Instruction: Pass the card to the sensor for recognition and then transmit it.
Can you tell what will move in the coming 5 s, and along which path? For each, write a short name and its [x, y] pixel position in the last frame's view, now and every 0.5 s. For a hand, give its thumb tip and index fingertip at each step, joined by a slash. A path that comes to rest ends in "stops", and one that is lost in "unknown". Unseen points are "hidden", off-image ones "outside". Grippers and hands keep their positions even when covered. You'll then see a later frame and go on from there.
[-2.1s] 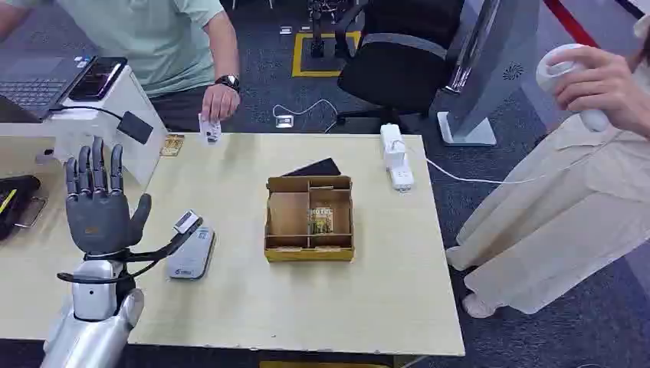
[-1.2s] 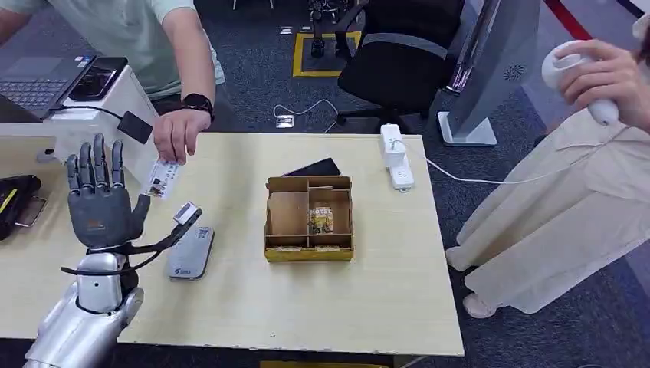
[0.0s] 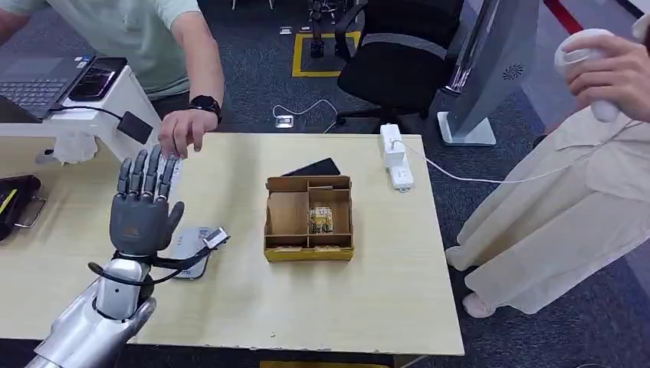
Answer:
white ID card: [169, 175] [182, 183] [172, 193] [179, 192] [185, 195] [181, 192] [178, 194] [177, 200] [179, 213] hidden hidden
white VR controller: [587, 71] [585, 65] [586, 62] [588, 62] [587, 62] [589, 60] [582, 69] [570, 84] [541, 124] [530, 135] [526, 133]
grey robot hand: [180, 203]/[173, 159] [188, 210]/[178, 164] [167, 210]/[157, 153] [178, 212]/[171, 159] [184, 215]/[176, 160] [181, 208]/[179, 179] [181, 204]/[182, 193] [184, 202]/[184, 195] [184, 215]/[184, 207] [181, 231]/[181, 223] [185, 239]/[184, 232]
human hand with watch on the left: [166, 148]/[168, 157] [174, 158]/[181, 167] [168, 171]/[173, 179] [172, 170]/[178, 178] [179, 171]/[186, 181] [174, 170]/[182, 181] [190, 166]/[198, 173] [223, 161]/[230, 162] stops
human hand on the right: [585, 40]/[564, 48] [583, 34]/[562, 40] [584, 31]/[563, 37] [588, 33]/[567, 41] [587, 36]/[566, 46] [588, 35]/[568, 45] [581, 44]/[561, 55] [569, 61]/[547, 71] [538, 104]/[518, 115] [526, 118]/[506, 127] [523, 115]/[503, 125]

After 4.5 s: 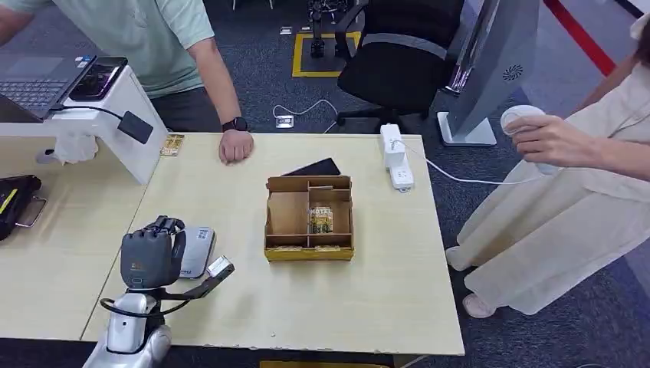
white ID card: hidden hidden hidden hidden hidden hidden hidden hidden [190, 214] [178, 191] [175, 180]
white VR controller: [530, 135] [526, 133] [522, 134] [517, 142] [512, 150] [512, 150] [514, 139] [522, 101] [523, 69] [527, 35] [539, 26]
grey robot hand: [181, 231]/[181, 223] [185, 239]/[184, 232] [189, 244]/[187, 237] [191, 244]/[189, 236] [193, 244]/[191, 236] [196, 252]/[193, 244] [202, 254]/[199, 246] [200, 248]/[196, 239] [192, 217]/[188, 209] [181, 193]/[175, 185] [181, 182]/[170, 172]
human hand with watch on the left: [222, 160]/[230, 161] [222, 160]/[230, 161] [222, 160]/[230, 161] [222, 160]/[230, 161] [222, 161]/[230, 161] [222, 161]/[230, 161] [223, 161]/[230, 161] [223, 162]/[231, 161] [194, 161]/[209, 168] [172, 173]/[190, 177] [182, 175]/[191, 184]
human hand on the right: [526, 118]/[506, 127] [523, 115]/[503, 125] [519, 117]/[499, 127] [513, 125]/[494, 136] [508, 133]/[489, 144] [507, 134]/[488, 145] [510, 124]/[491, 133] [520, 85]/[501, 94] [520, 52]/[500, 60] [524, 19]/[504, 26] [537, 7]/[517, 14]

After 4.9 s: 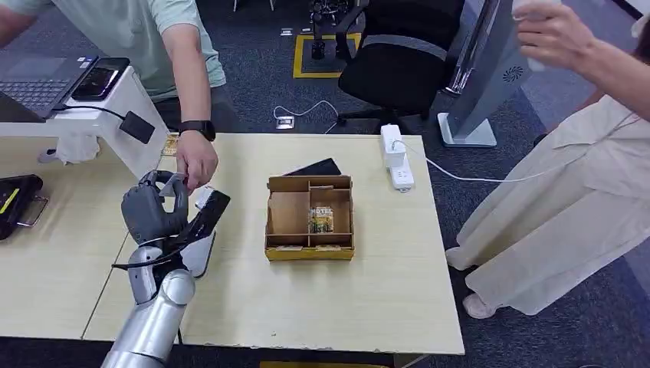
white ID card: [173, 183] [186, 170] [200, 156] [208, 150] stops
white VR controller: [536, 22] [549, 38] [562, 54] [575, 71] [585, 88] [584, 98] [585, 92] [580, 79] [568, 74] [554, 80] [549, 80]
grey robot hand: [178, 182]/[171, 175] [194, 182]/[169, 161] [211, 183]/[167, 147] [222, 193]/[173, 146] [223, 230]/[195, 178] [225, 260]/[216, 205] [241, 283]/[244, 227] [250, 289]/[254, 232] [265, 282]/[266, 224] [278, 270]/[275, 212] [279, 269]/[276, 211]
human hand with watch on the left: [180, 178]/[189, 187] [191, 164]/[199, 173] [202, 150]/[208, 158] [209, 143]/[215, 151] [206, 149]/[210, 159] stops
human hand on the right: [534, 5]/[514, 12] [548, 15]/[528, 22] [562, 25]/[542, 31] [575, 39]/[556, 45] [582, 60]/[561, 68] [580, 73]/[559, 80] [580, 70]/[559, 77] [576, 55]/[556, 62] [566, 50]/[548, 56] [554, 56]/[535, 62] [549, 57]/[531, 63]

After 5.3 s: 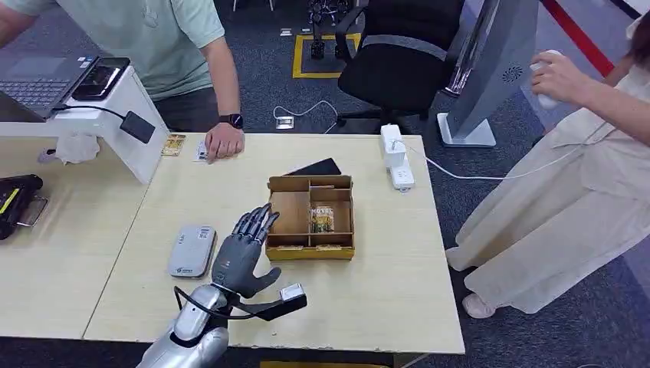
white VR controller: [549, 77] [547, 71] [545, 72] [542, 73] [540, 72] [538, 71] [536, 73] [536, 75] [536, 77] [537, 79] [537, 74]
grey robot hand: [279, 269]/[278, 213] [289, 275]/[289, 220] [291, 272]/[291, 216] [293, 269]/[292, 213] [294, 268]/[293, 211] [296, 267]/[295, 211] [298, 266]/[295, 211] [299, 265]/[297, 216] [298, 258]/[297, 226] [297, 251]/[297, 236] [302, 252]/[303, 244]

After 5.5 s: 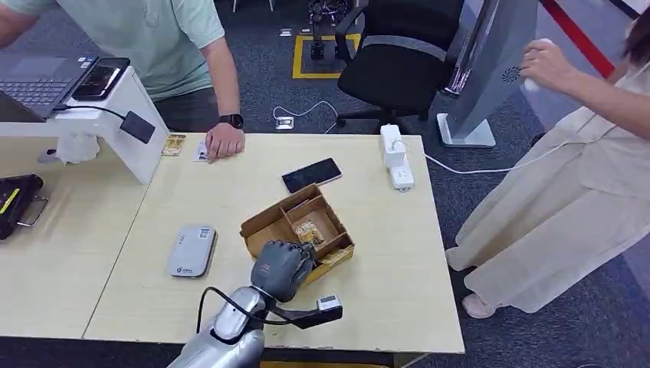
yellow hotel key card: hidden hidden hidden hidden hidden hidden hidden [231, 153] [231, 153] [227, 148] [222, 140]
white VR controller: [537, 64] [546, 49] [553, 29] [554, 13] [552, 1] [554, 0] [547, 0] [535, 0] [523, 0] [524, 0] hidden
grey robot hand: [311, 259]/[311, 250] [306, 253]/[308, 244] [301, 245]/[302, 236] [298, 241]/[299, 233] [296, 240]/[298, 232] [296, 240]/[298, 232] [260, 188]/[263, 181] [239, 157]/[242, 150] [238, 156]/[241, 150] [234, 151]/[237, 144] [229, 143]/[231, 136]
human hand with watch on the left: [206, 150]/[210, 162] [206, 150]/[210, 162] [206, 150]/[210, 162] [206, 150]/[211, 162] [206, 150]/[211, 162] [206, 150]/[211, 162] [206, 149]/[213, 159] [207, 143]/[221, 152] [208, 137]/[233, 145] stops
human hand on the right: [540, 44]/[525, 49] [551, 26]/[536, 32] [560, 4]/[545, 9] outside outside outside outside outside outside outside outside

